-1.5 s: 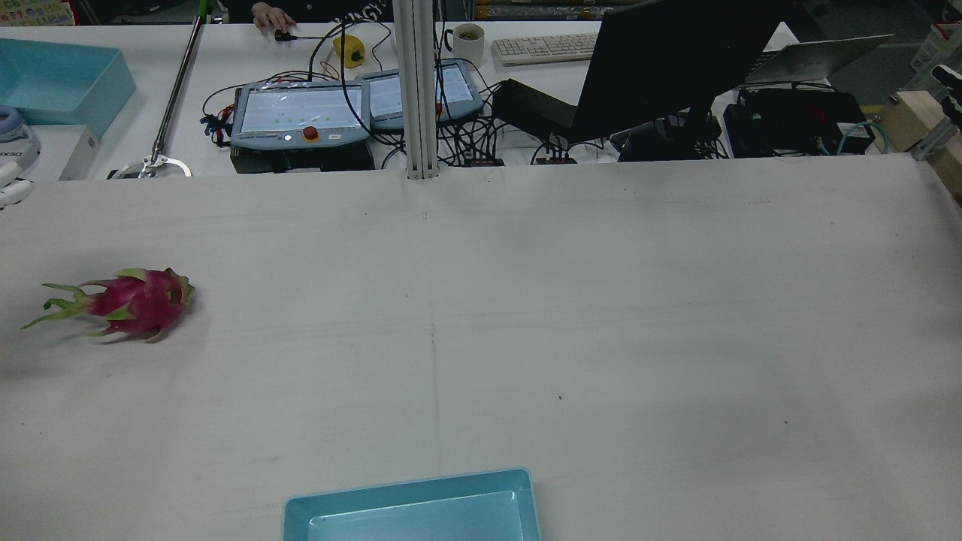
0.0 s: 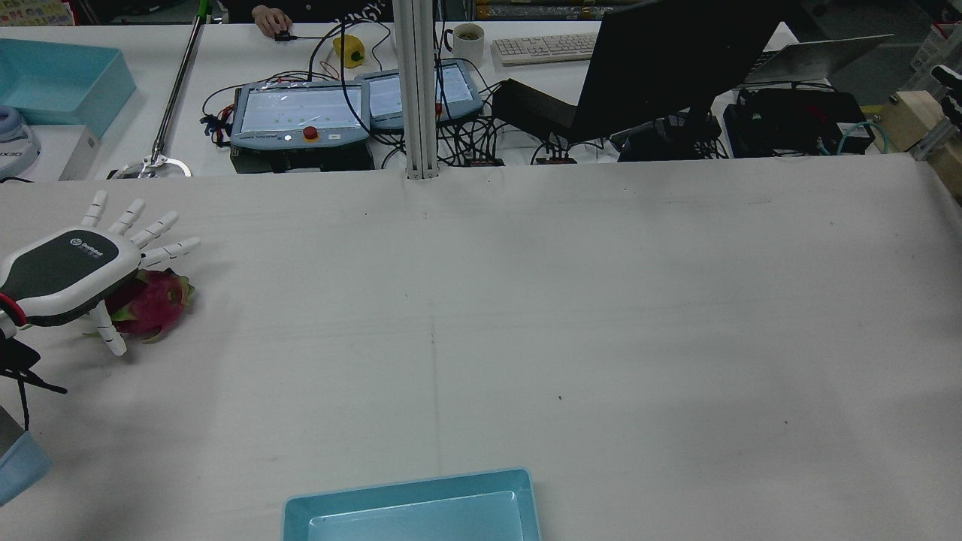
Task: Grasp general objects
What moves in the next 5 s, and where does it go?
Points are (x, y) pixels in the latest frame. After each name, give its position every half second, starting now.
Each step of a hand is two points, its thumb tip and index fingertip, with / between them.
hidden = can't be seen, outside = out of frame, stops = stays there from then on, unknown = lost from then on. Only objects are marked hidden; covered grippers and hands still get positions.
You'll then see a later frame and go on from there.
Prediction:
pink dragon fruit: (132, 304) (127, 306) (122, 309) (133, 309) (210, 301) (271, 345) (322, 423) (373, 502) (394, 537) hidden (466, 539)
white five-fingered robot hand: (122, 353)/(198, 242) (125, 355)/(186, 256) (128, 356)/(173, 270) (149, 353)/(178, 280) (238, 329)/(257, 273) (293, 364)/(323, 324) (325, 438)/(380, 413) (357, 512)/(437, 502) (377, 539)/(469, 539) (396, 539)/(489, 539) (429, 539)/(530, 539)

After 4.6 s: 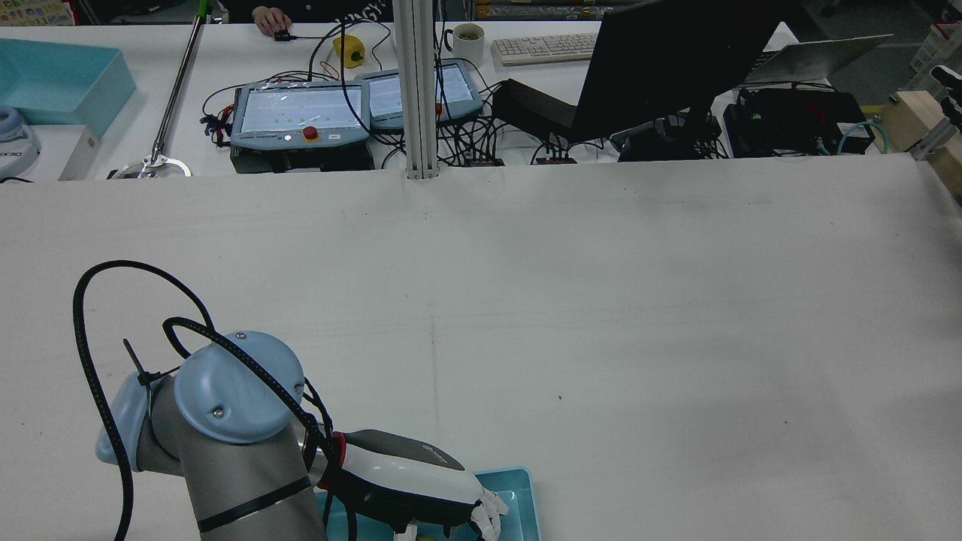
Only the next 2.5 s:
white five-fingered robot hand: (400, 539)/(493, 539) (436, 539)/(540, 539) (437, 539)/(540, 515) (377, 516)/(487, 481) (332, 430)/(446, 397) (314, 356)/(419, 331)

